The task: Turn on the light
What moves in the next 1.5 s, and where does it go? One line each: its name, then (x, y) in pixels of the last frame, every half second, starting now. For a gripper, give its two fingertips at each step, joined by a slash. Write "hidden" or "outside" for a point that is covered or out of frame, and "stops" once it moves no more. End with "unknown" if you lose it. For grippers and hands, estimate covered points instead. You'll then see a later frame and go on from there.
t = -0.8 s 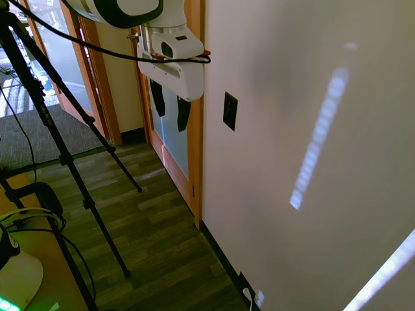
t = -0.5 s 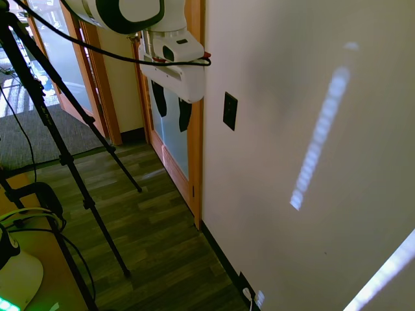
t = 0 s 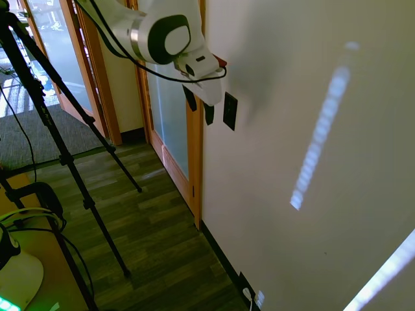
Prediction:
robot gripper: (194, 111)/(209, 124) (215, 115)/(228, 128) (219, 116)/(229, 127) (222, 117)/(231, 126)

